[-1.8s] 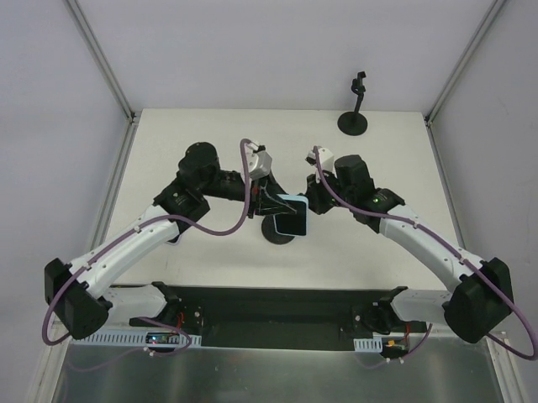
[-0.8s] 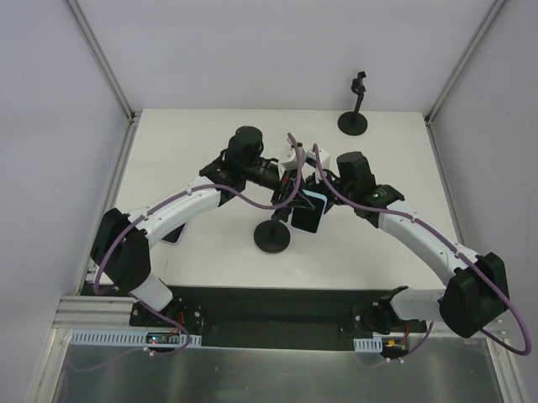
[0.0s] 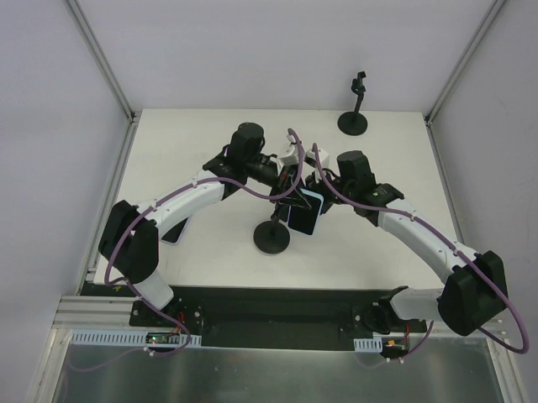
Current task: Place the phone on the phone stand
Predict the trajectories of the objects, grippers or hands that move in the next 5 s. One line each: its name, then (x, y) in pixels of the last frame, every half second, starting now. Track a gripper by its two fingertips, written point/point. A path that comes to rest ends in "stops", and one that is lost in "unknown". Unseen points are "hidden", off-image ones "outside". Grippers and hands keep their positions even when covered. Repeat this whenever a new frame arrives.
phone with light blue case: (305, 212) (303, 209) (303, 209) (303, 207) (302, 204) (301, 203) (303, 198) (301, 197) (293, 187) (281, 188) (276, 210)
black round-base phone stand: (277, 225) (276, 223) (276, 223) (277, 221) (282, 216) (289, 212) (296, 212) (298, 211) (287, 201) (272, 197) (268, 212)
robot's left gripper: (313, 201)/(312, 203) (310, 197)/(309, 199) (311, 196)/(310, 198) (311, 194)/(310, 197) (305, 191)/(305, 193) (293, 185)/(295, 188) (297, 184)/(299, 187) (299, 188)/(302, 191) (284, 169)/(287, 171) (282, 176)/(285, 178) (280, 205)/(281, 208)
robot's right gripper: (297, 205)/(297, 205) (297, 203)/(297, 203) (296, 203)/(297, 203) (296, 202)/(297, 202) (307, 201)/(307, 200) (313, 201)/(314, 201) (317, 199)/(317, 199) (320, 206)/(321, 206) (305, 202)/(306, 202) (318, 216)/(346, 209) (288, 225)/(300, 205)

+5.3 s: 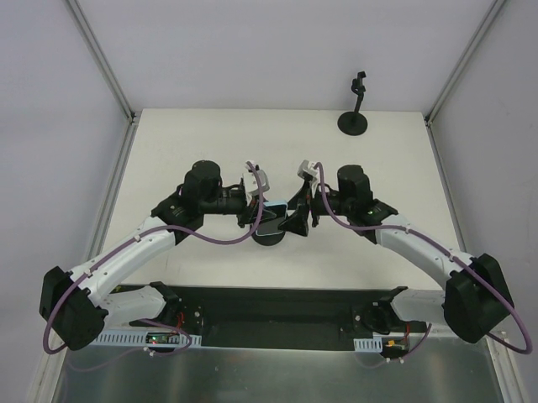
phone with light blue case: (272, 218) (271, 217) (271, 217) (273, 218) (271, 217) (272, 215) (288, 199) (365, 167) (401, 150) (409, 148) (413, 150)
black round-base phone stand: (269, 223) (270, 225) (272, 226) (273, 227) (273, 227) (273, 226) (288, 219) (363, 191) (394, 174) (402, 173) (405, 173)
robot's left gripper: (277, 210)/(277, 214) (275, 207)/(276, 210) (278, 206)/(279, 210) (281, 211)/(281, 214) (272, 194)/(278, 219) (244, 170)/(261, 196) (236, 168)/(256, 190) (235, 171)/(255, 195) (238, 175)/(259, 199) (249, 183)/(268, 209) (251, 185)/(270, 212)
robot's right gripper: (278, 226)/(284, 208) (273, 218)/(274, 216) (276, 219)/(281, 214) (279, 218)/(290, 203) (276, 221)/(282, 203) (271, 209)/(275, 201) (287, 193)/(288, 191) (374, 164)/(377, 164) (409, 142)/(411, 142) (418, 141)/(420, 141) (418, 145)/(427, 145)

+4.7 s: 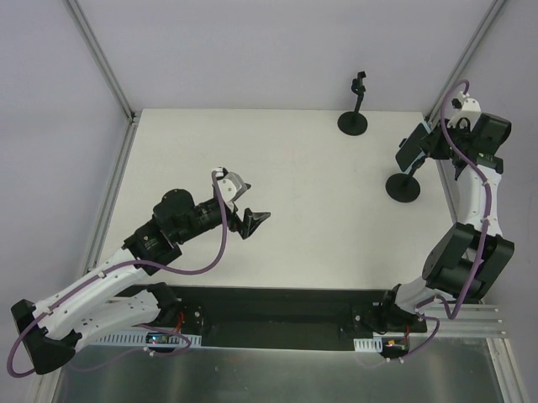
black round-base phone stand: (355, 106) (355, 106) (355, 106) (355, 106) (355, 106) (354, 106) (345, 125) (326, 172) (312, 200) (299, 207) (299, 207)
robot's left gripper: (251, 185)/(270, 212) (251, 184)/(270, 211) (252, 185)/(272, 211) (253, 185)/(272, 210) (253, 184)/(272, 210) (253, 184)/(272, 210) (251, 183)/(271, 209) (242, 181)/(264, 205) (239, 181)/(263, 204) (241, 182)/(265, 205) (264, 186)/(287, 205)
robot's right gripper: (421, 143)/(423, 143) (413, 146)/(440, 148) (404, 92)/(437, 95) (350, 87)/(373, 97) (349, 84)/(370, 96) (357, 83)/(364, 88) (354, 92)/(359, 95) (323, 151)/(329, 153) (295, 186)/(304, 187) (277, 184)/(306, 187) (293, 180)/(325, 177)

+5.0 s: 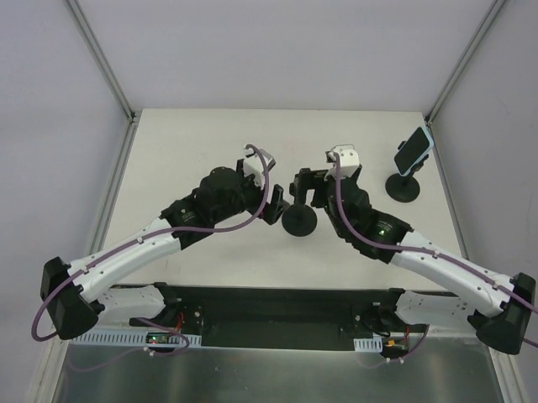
black round-base phone stand: (299, 207) (299, 207) (301, 213) (295, 225) (291, 229) (291, 229) (288, 229) stops
robot's left gripper: (266, 185)/(289, 204) (284, 184)/(310, 194) (294, 188)/(304, 193) (293, 199)/(298, 205) (287, 196)/(299, 215) (279, 204)/(291, 217) (277, 200)/(285, 209) (268, 190)/(288, 208) (172, 173)/(199, 164) (143, 209)/(164, 188) (158, 220)/(177, 199)
robot's right gripper: (297, 178)/(330, 175) (339, 179)/(368, 182) (331, 192)/(358, 193) (310, 204)/(329, 194) (300, 212)/(314, 202) (296, 207)/(307, 200) (295, 202)/(298, 200) (291, 210)/(303, 200) (300, 201)/(316, 189) (302, 218)/(315, 207) (307, 228)/(319, 214)

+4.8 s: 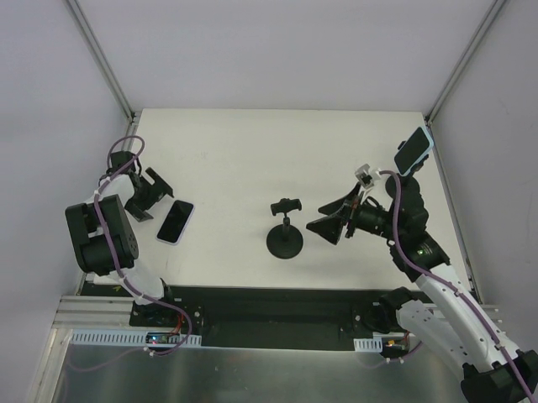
phone with lavender case: (175, 222) (187, 223) (192, 223) (192, 223) (192, 223) (193, 207) (209, 177) (239, 160) (249, 166) (254, 168) (262, 169)
robot's left gripper: (152, 215)/(172, 196) (176, 229)/(196, 210) (179, 232)/(203, 216) (181, 231)/(206, 217) (185, 230)/(203, 219) (182, 217)/(201, 205) (199, 166)/(218, 156) (234, 168)/(254, 159) (242, 173)/(263, 164) (246, 174)/(266, 164) (251, 170)/(277, 167)
robot's right gripper: (307, 224)/(319, 209) (308, 233)/(319, 219) (310, 235)/(323, 222) (309, 229)/(323, 218) (308, 228)/(323, 217) (311, 212)/(331, 204) (290, 195)/(309, 182) (258, 192)/(277, 182) (253, 183)/(266, 179) (256, 184)/(259, 183) (266, 184)/(267, 184)

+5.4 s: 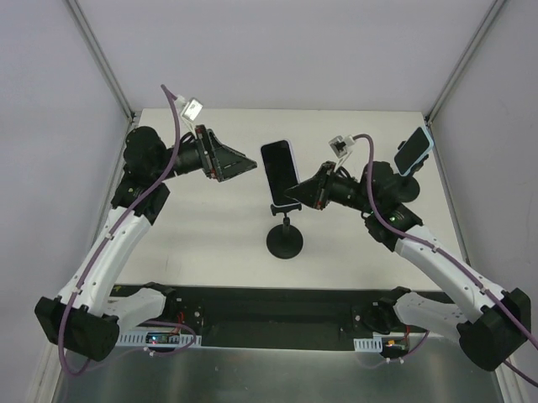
phone with lavender case: (280, 173) (282, 176) (283, 179) (282, 181) (277, 182) (254, 184) (249, 185) (248, 186) (258, 195) (279, 212) (296, 209)
robot's left gripper: (247, 155)/(256, 162) (277, 168)/(273, 178) (286, 165)/(284, 168) (288, 166)/(288, 166) (283, 166)/(283, 167) (258, 168)/(260, 170) (254, 170)/(255, 171) (253, 170)/(255, 172) (257, 174)/(259, 176) (286, 200)/(286, 203) (305, 200)/(304, 202)
robot's right gripper: (285, 191)/(286, 190) (290, 194)/(290, 193) (288, 199)/(289, 198) (289, 200)/(289, 199) (293, 207)/(308, 193) (302, 212)/(317, 203) (298, 201)/(311, 195) (297, 203)/(305, 199) (299, 202)/(300, 202) stops

